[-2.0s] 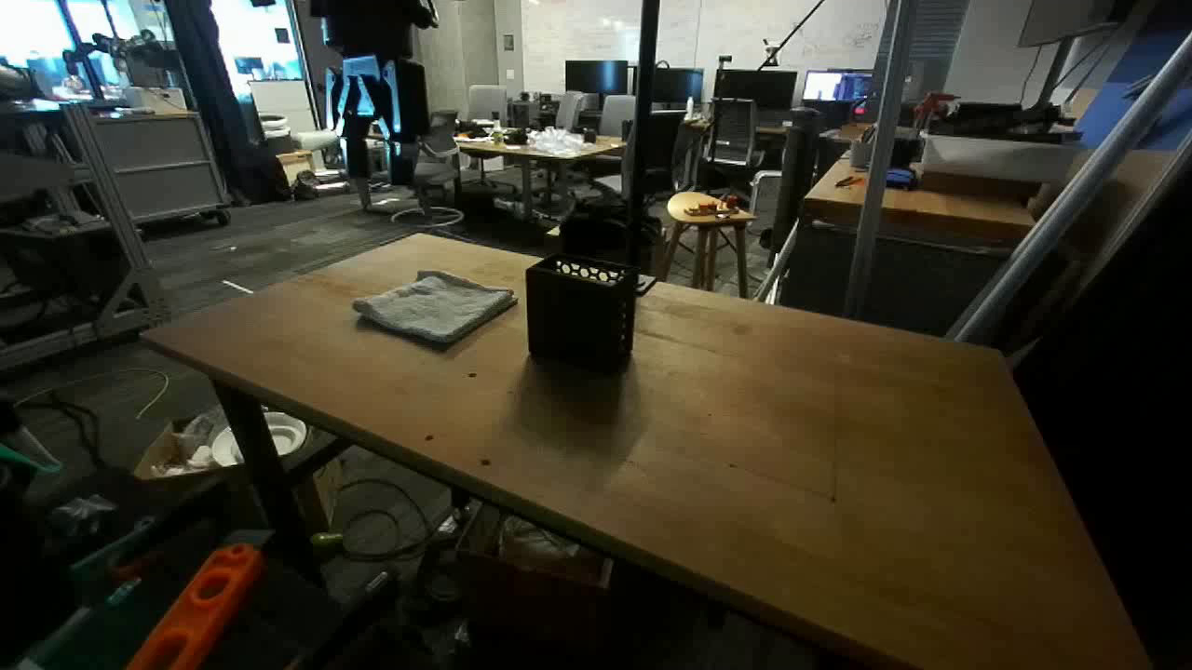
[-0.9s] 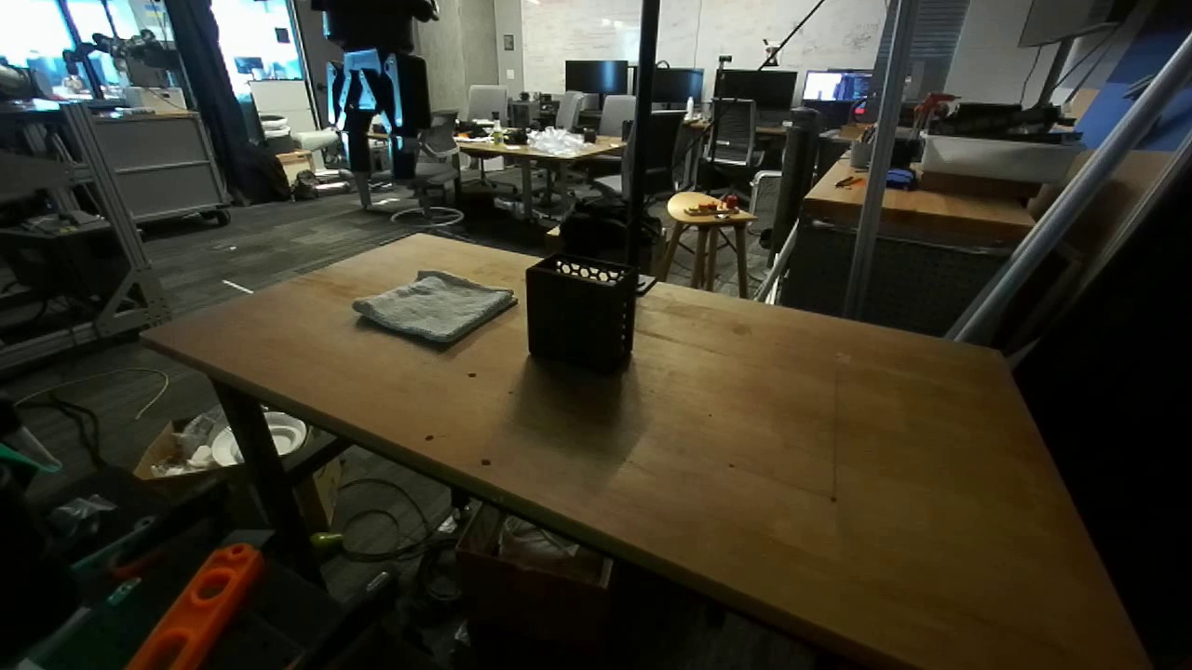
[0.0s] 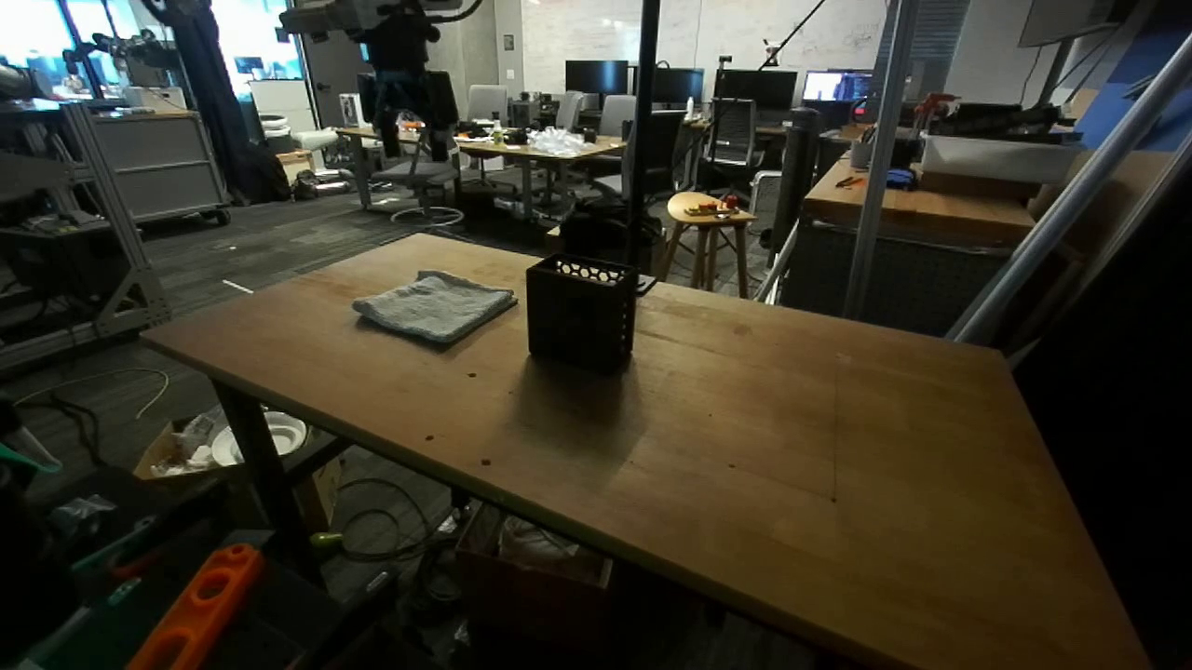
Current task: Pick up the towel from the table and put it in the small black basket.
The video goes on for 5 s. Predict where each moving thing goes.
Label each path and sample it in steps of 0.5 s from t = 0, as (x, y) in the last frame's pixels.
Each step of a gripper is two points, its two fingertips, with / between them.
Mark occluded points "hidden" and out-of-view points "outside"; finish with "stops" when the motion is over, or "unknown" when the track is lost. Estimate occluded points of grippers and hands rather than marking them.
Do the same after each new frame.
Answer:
grey towel: (434, 307) (434, 307) (434, 307) (434, 307) (434, 307) (431, 307) (441, 298) (455, 287) (469, 275) (535, 229) (566, 227)
gripper: (443, 163)/(399, 160) (489, 189)/(445, 187) (502, 241)/(458, 236) (475, 284)/(432, 274) (456, 308)/(413, 297) (448, 316)/(414, 308) (433, 312)/(423, 310) (434, 304)/(434, 304) (472, 263)/(472, 263) (544, 222)/(544, 222) (580, 228)/(580, 228)

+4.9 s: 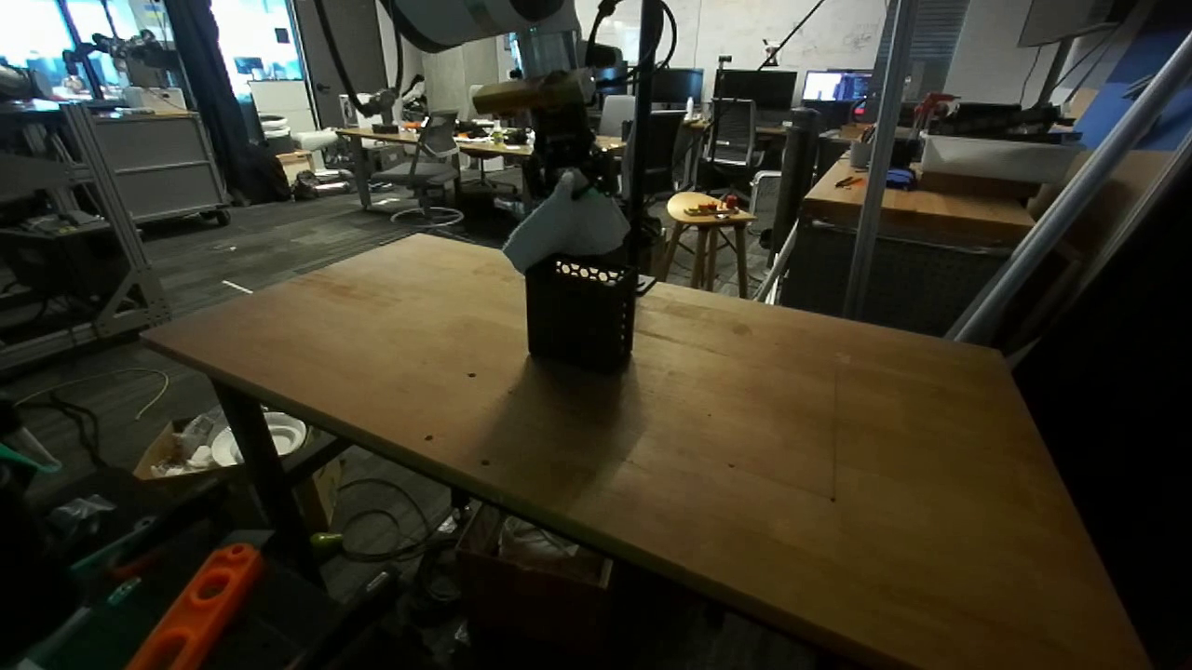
grey towel: (566, 223) (563, 248) (563, 257) (562, 261) (557, 261) (540, 261) (525, 258) (511, 255) (499, 251) stops
small black basket: (581, 313) (581, 313) (581, 313) (580, 313) (576, 313) (562, 313) (548, 311) (535, 309) (523, 307) stops
gripper: (579, 224)/(579, 224) (575, 264)/(575, 264) (578, 281)/(578, 281) (577, 286)/(577, 286) (571, 291)/(571, 291) (572, 300)/(554, 293) (565, 296)/(518, 278) (542, 267)/(497, 251) (542, 257)/(494, 243) (558, 222)/(509, 217) (543, 214)/(519, 212)

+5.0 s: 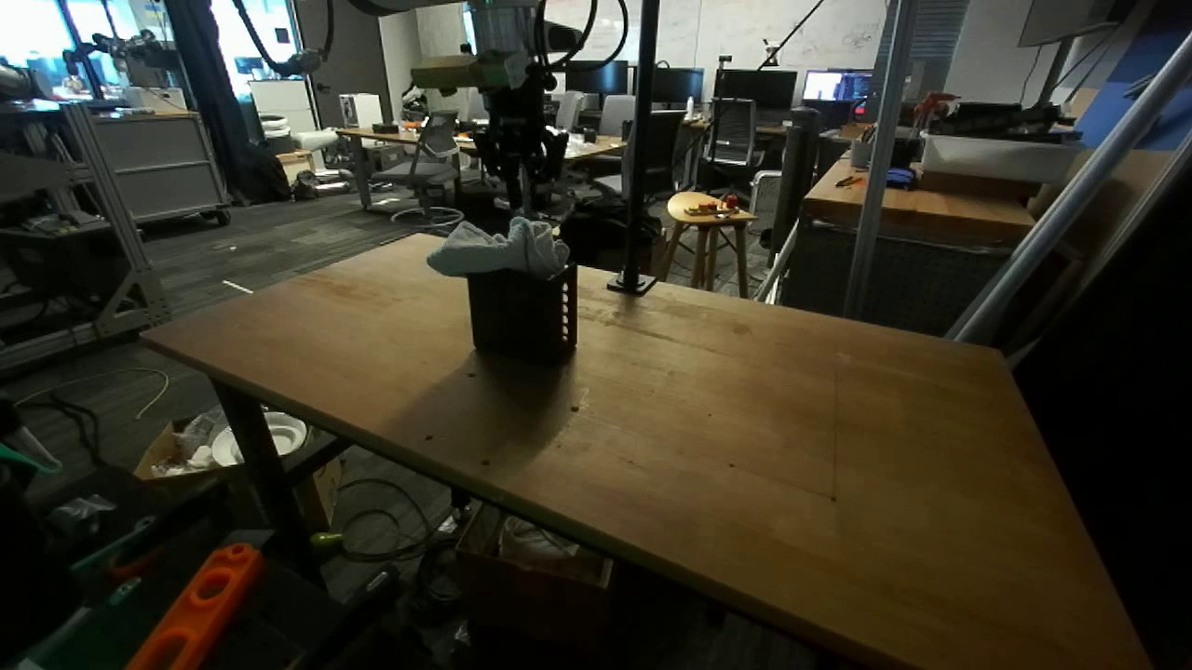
grey towel: (499, 251) (499, 251) (498, 252) (492, 254) (474, 264) (464, 272) (468, 274) (478, 275) stops
small black basket: (523, 307) (523, 307) (523, 307) (516, 306) (490, 305) (477, 305) (481, 305) (491, 304) stops
gripper: (543, 214)/(519, 212) (526, 231)/(525, 231) (522, 252)/(522, 252) (510, 270)/(510, 270) (487, 294)/(486, 294) (468, 311)/(468, 310) (482, 307)/(482, 307) (526, 255)/(525, 255) (518, 226)/(518, 226) (473, 190)/(472, 189) (444, 193)/(443, 193)

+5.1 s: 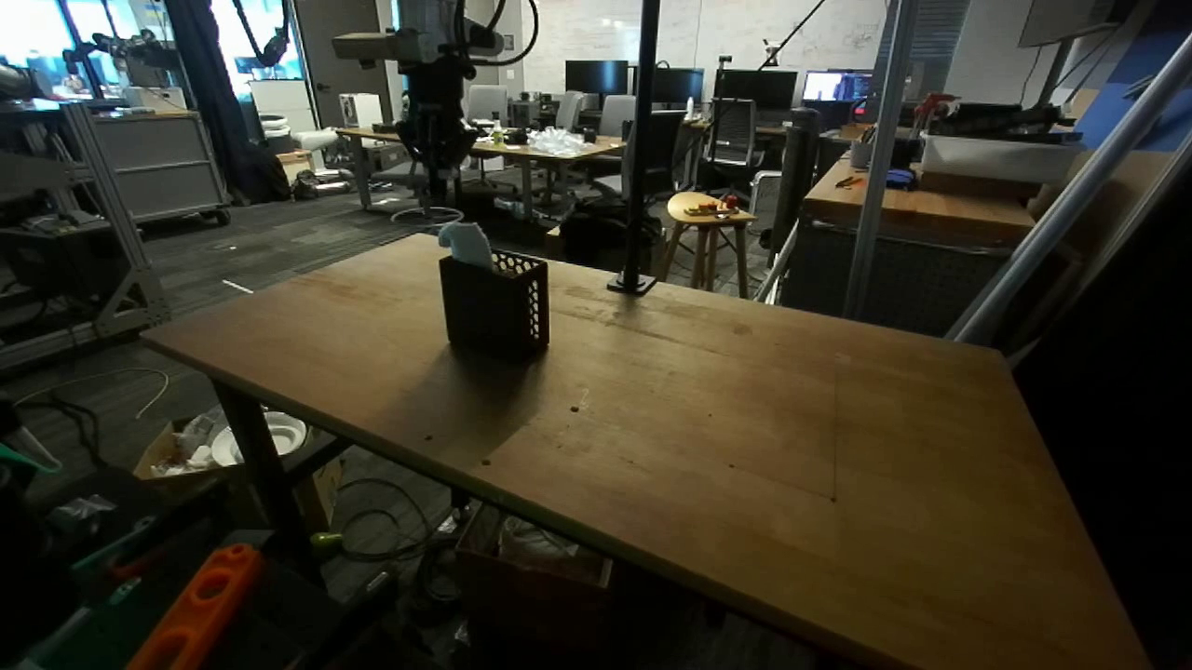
gripper: (442, 199)/(442, 199) (443, 218)/(442, 218) (452, 228)/(451, 228) (462, 235)/(462, 235) (470, 245)/(470, 245) (476, 256)/(475, 256) (475, 263)/(474, 263) (479, 267)/(479, 267) (498, 278)/(498, 278) (499, 299)/(499, 299) (496, 307)/(496, 307)

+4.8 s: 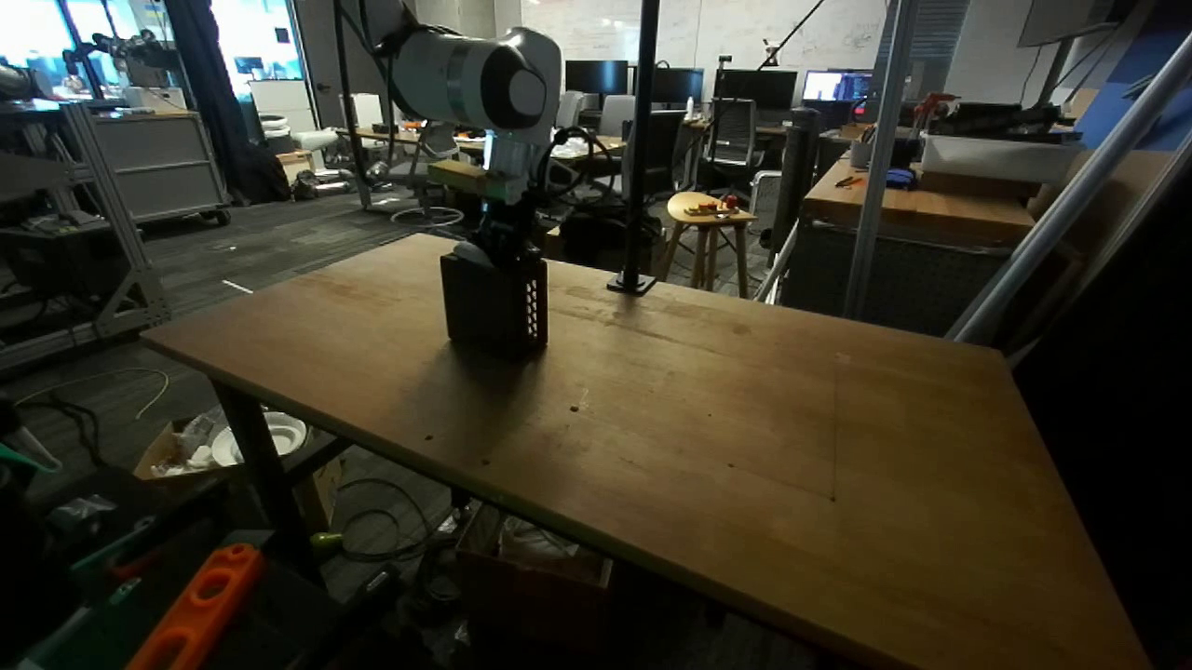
gripper: (497, 307)/(496, 306) (498, 304)/(497, 304) (515, 272)/(515, 272) (512, 241)/(512, 241) (484, 228)/(484, 228) (466, 241)/(466, 241) (472, 252)/(471, 252) (477, 257)/(477, 257) (481, 265)/(480, 265) (489, 279)/(488, 278) (498, 281)/(498, 281)

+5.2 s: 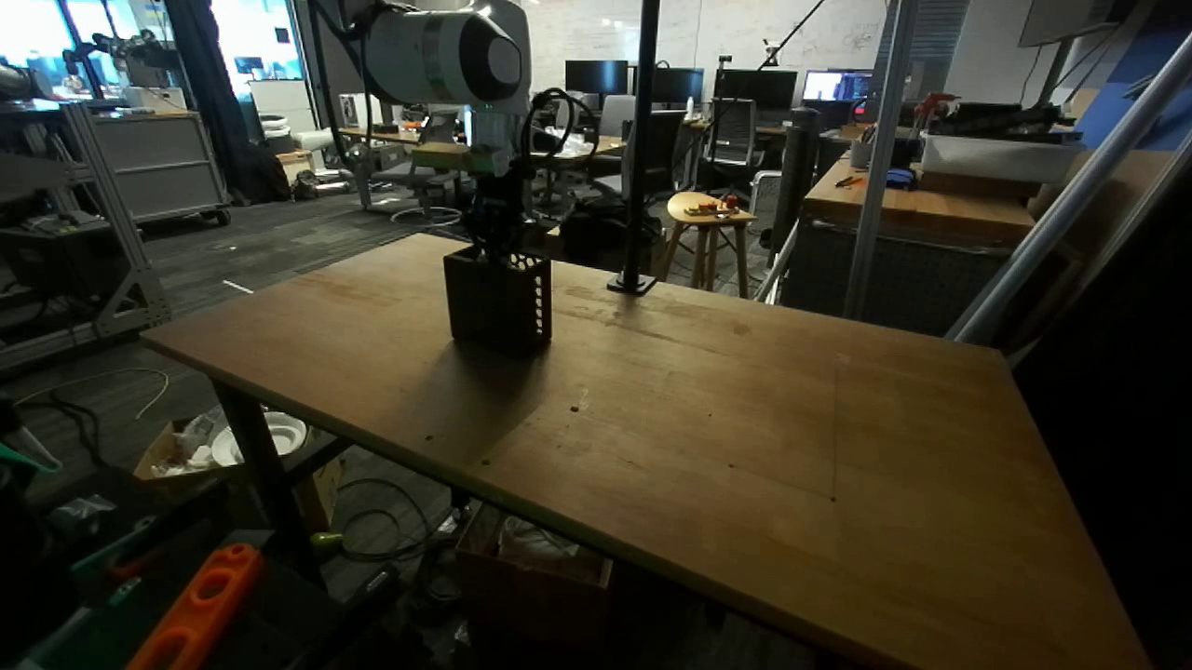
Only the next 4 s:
gripper: (500, 283)/(500, 283) (501, 291)/(501, 291) (498, 296)/(497, 296) (496, 302)/(496, 301) (489, 300)/(489, 300) (495, 290)/(495, 290) (513, 262)/(512, 262) (527, 244)/(526, 244) (525, 237)/(521, 235)

